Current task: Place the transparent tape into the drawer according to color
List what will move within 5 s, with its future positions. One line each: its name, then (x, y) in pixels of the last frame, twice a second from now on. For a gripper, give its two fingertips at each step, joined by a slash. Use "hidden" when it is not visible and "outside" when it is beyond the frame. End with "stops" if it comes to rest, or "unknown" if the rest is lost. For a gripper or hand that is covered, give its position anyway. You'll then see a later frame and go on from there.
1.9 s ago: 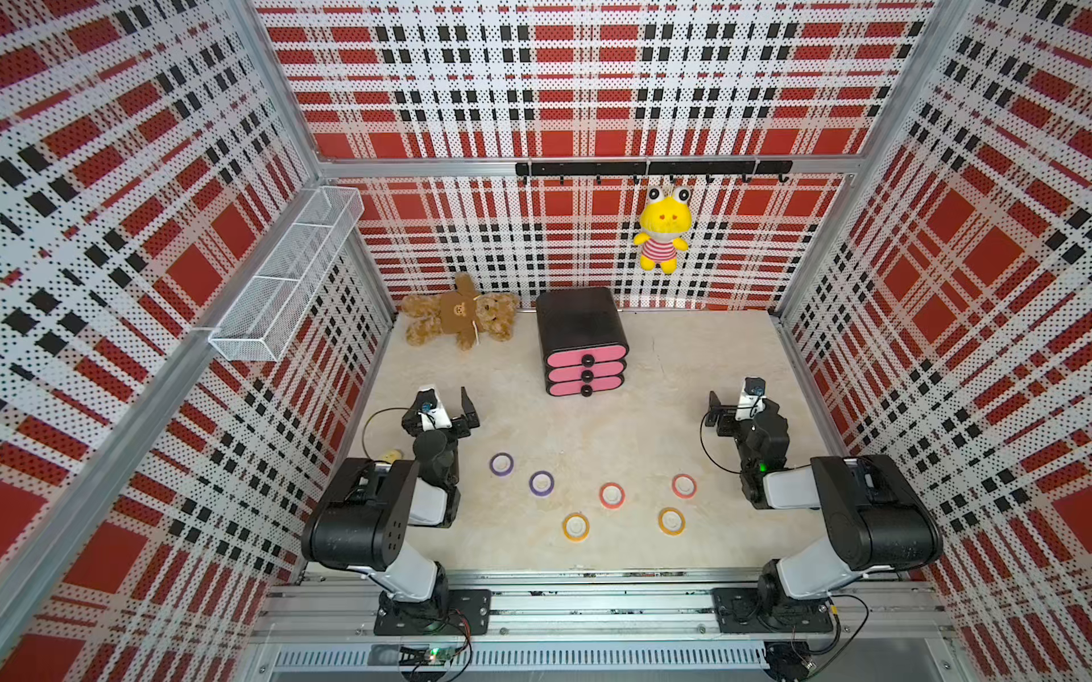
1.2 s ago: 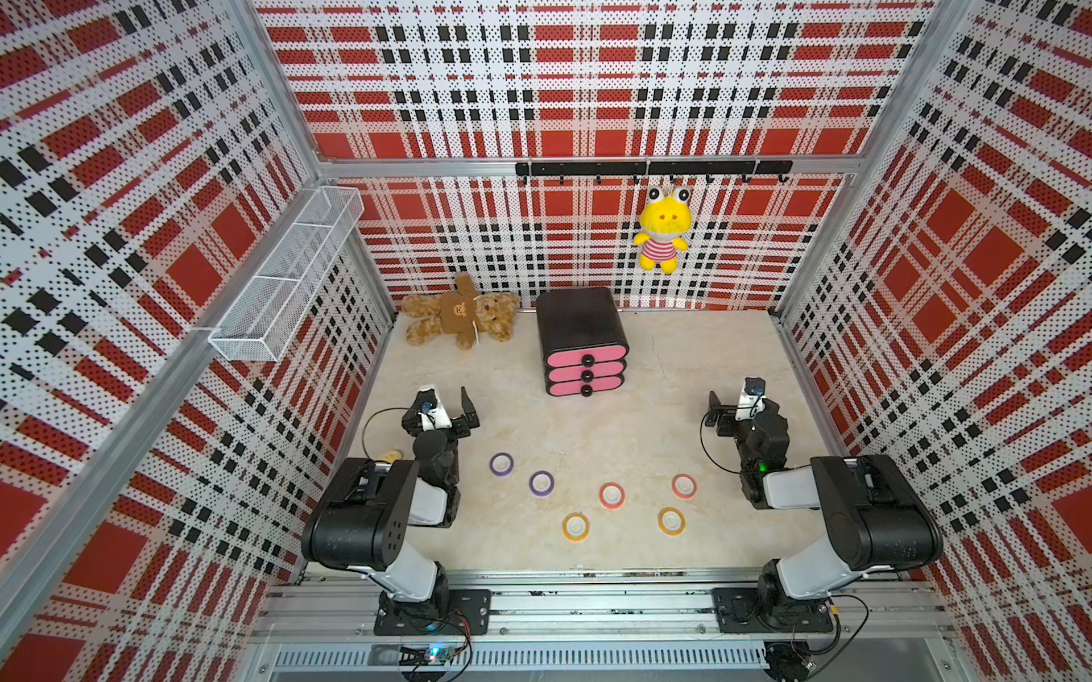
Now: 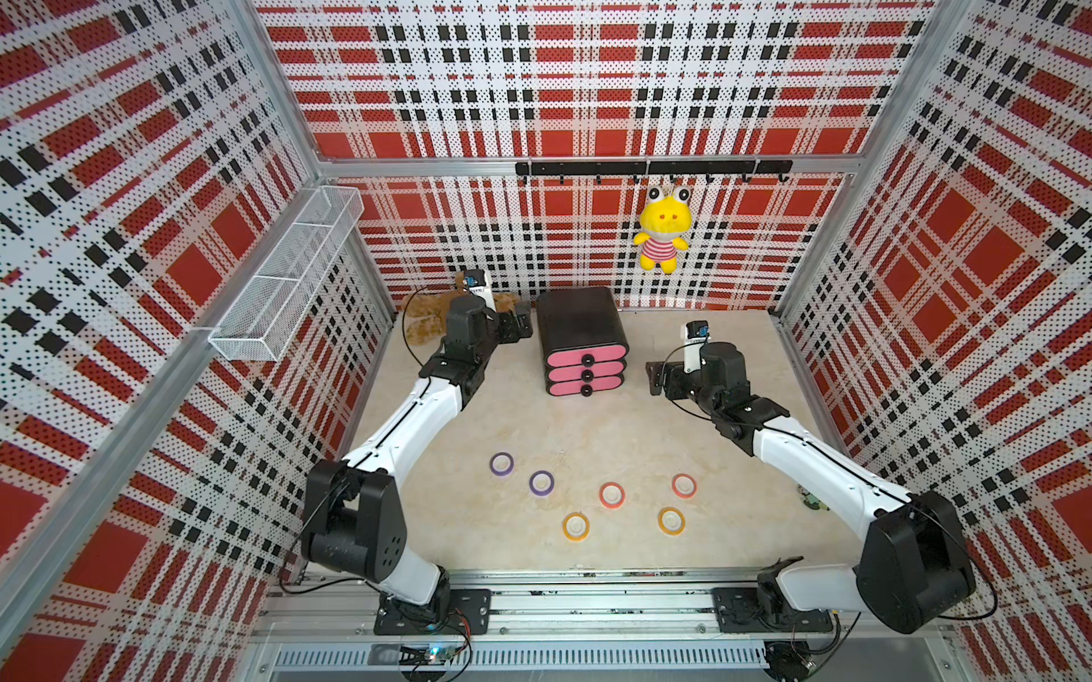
robot's left gripper: (486, 309)/(527, 304) (508, 323)/(542, 314) (526, 332)/(555, 322) (540, 337)/(562, 329) stops
robot's right gripper: (647, 366)/(687, 363) (611, 367)/(645, 369) (591, 369)/(625, 372) (583, 358)/(614, 360) (578, 358)/(602, 360) (576, 361)/(595, 363) (579, 362)/(591, 364) (579, 364)/(590, 366) (582, 381)/(594, 383) (587, 392)/(599, 394) (583, 389)/(608, 393)

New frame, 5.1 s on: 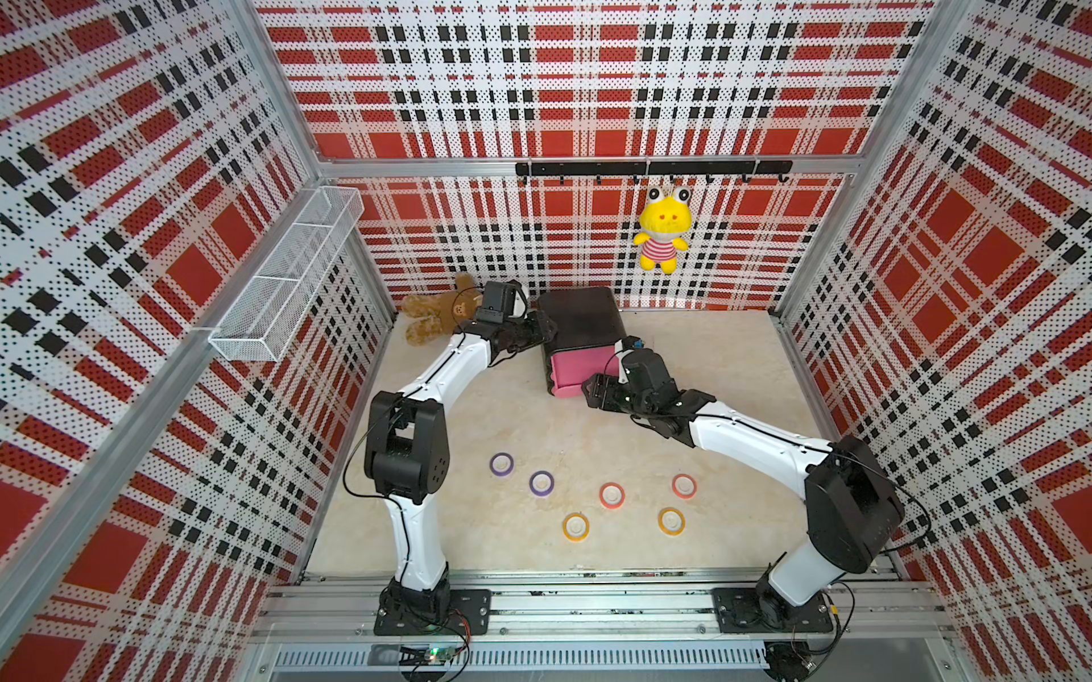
red tape roll: (684, 486) (684, 486) (684, 486) (684, 486) (684, 486) (684, 486) (684, 486) (684, 486) (682, 483) (682, 470) (681, 445)
robot's left gripper: (542, 335)/(558, 329) (539, 341)/(562, 331) (525, 347)/(551, 336) (502, 373)/(529, 363) stops
robot's right gripper: (582, 386)/(609, 391) (595, 399)/(629, 402) (638, 416)/(675, 419) (664, 451)/(700, 456) (672, 477)/(712, 480) (671, 480)/(706, 480) (670, 490)/(703, 489) (669, 490)/(696, 489) (670, 490)/(694, 489) (671, 474)/(695, 473) (668, 436)/(693, 435)

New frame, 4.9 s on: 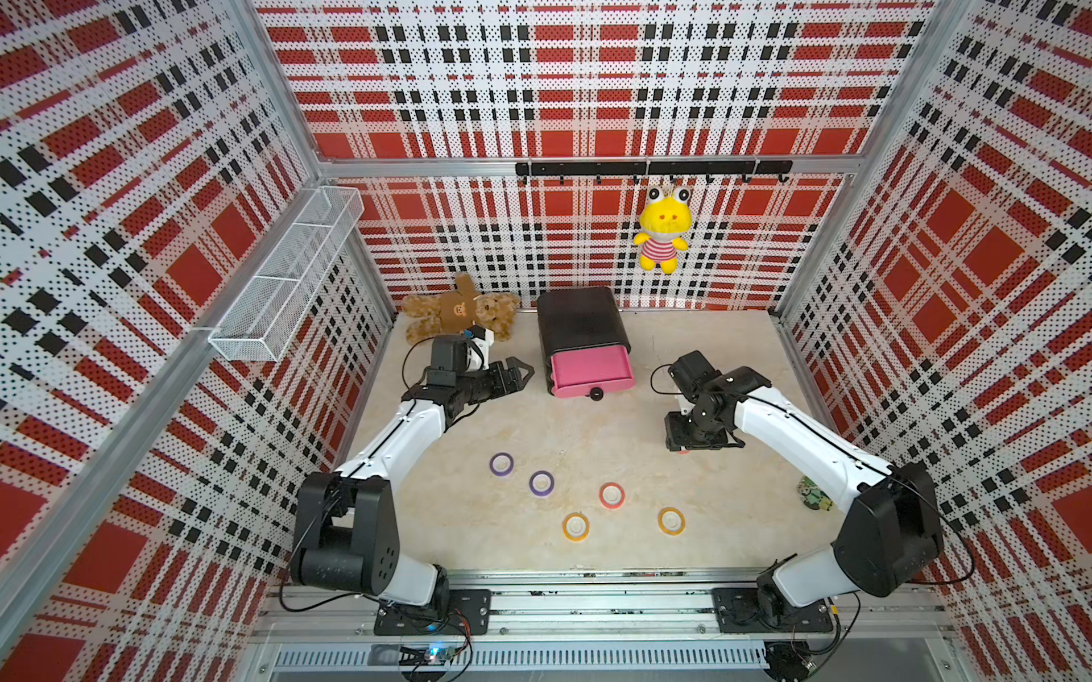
red tape roll: (681, 445) hidden hidden hidden hidden hidden (606, 375) stops
robot's right gripper: (669, 445)/(693, 444) (660, 393)/(685, 392) (620, 369)/(644, 366) (602, 360)/(624, 357) (593, 360)/(623, 356) (596, 369)/(626, 364) (611, 405)/(647, 396) (601, 457)/(638, 443) (595, 479)/(629, 463) (601, 497)/(634, 480) (600, 504)/(632, 488)

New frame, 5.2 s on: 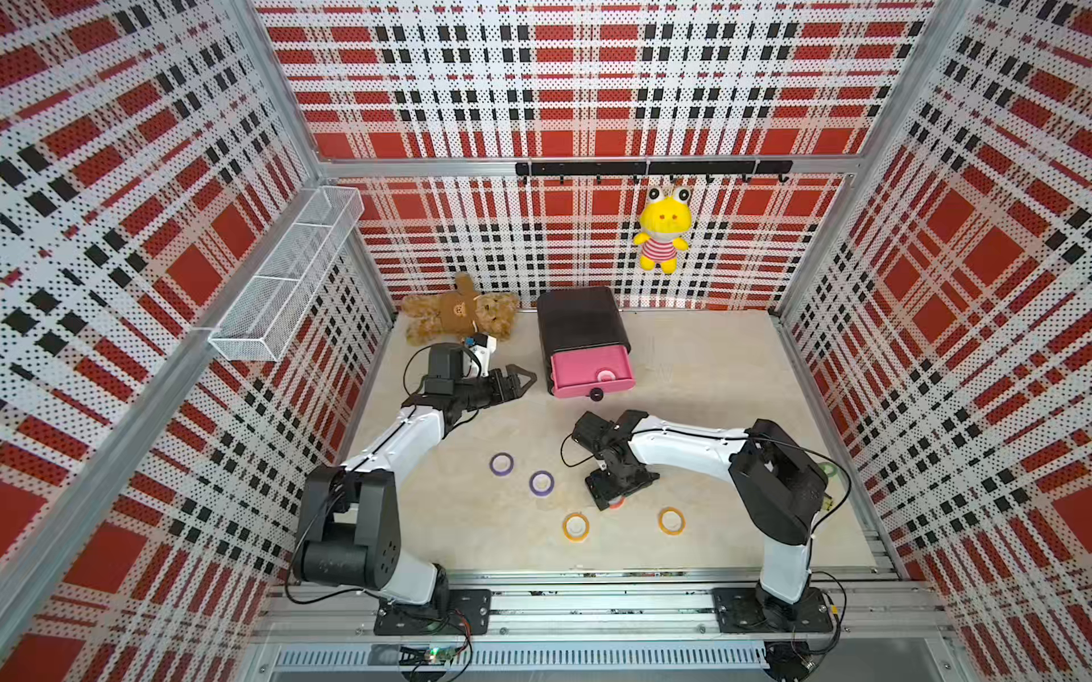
red tape roll: (611, 494) (611, 494) (611, 494) (611, 494) (610, 493) (607, 486) hidden (566, 471) (563, 477) hidden hidden
robot's right gripper: (600, 505)/(631, 489) (600, 506)/(627, 492) (602, 506)/(625, 494) (603, 506)/(624, 494) (603, 503)/(625, 492) (599, 492)/(621, 480) (598, 465)/(620, 453) (608, 418)/(620, 413) (574, 469)/(605, 450) (558, 492)/(586, 466) (553, 494)/(574, 463)

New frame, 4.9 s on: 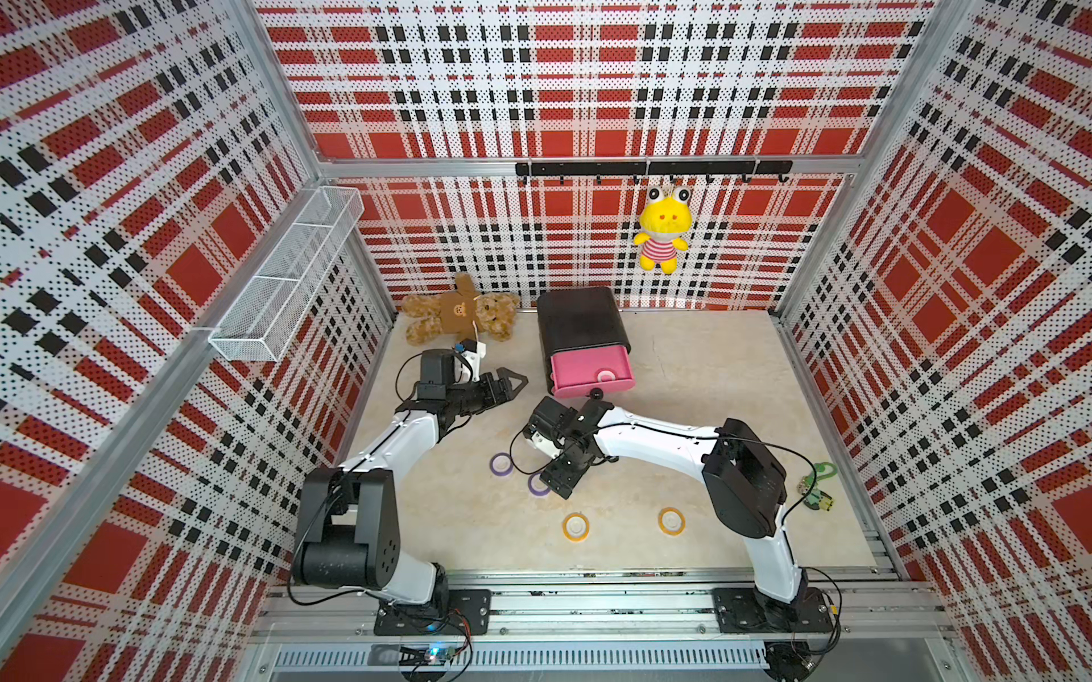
robot's right gripper: (553, 491)/(575, 461) (551, 496)/(570, 466) (553, 491)/(566, 468) (554, 489)/(567, 469) (561, 484)/(575, 464) (564, 471)/(579, 450) (575, 416)/(594, 398) (578, 374)/(598, 359) (583, 363)/(604, 350) stops

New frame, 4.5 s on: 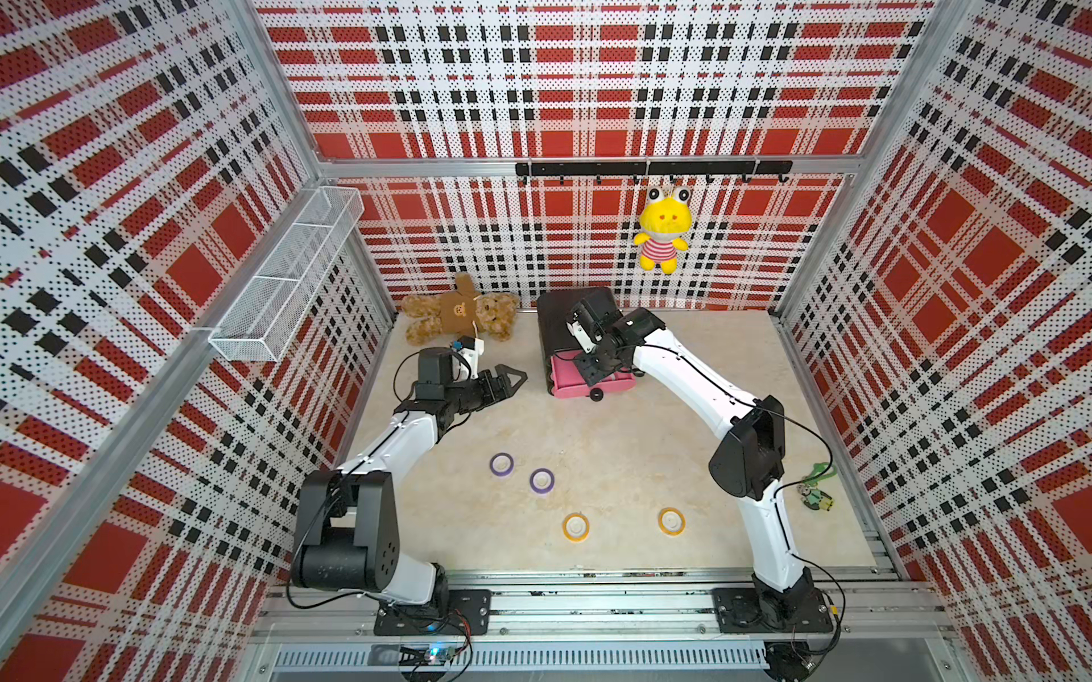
robot's left gripper: (504, 387)/(526, 376) (509, 382)/(531, 372) (530, 348)/(553, 341) (539, 348)/(561, 343) stops
robot's right gripper: (584, 373)/(604, 361) (579, 370)/(608, 354) (591, 369)/(625, 356) (589, 409)/(621, 402) (586, 404)/(609, 401) (587, 397)/(602, 396) (584, 384)/(599, 383) (581, 368)/(597, 368) (577, 357)/(593, 357) stops

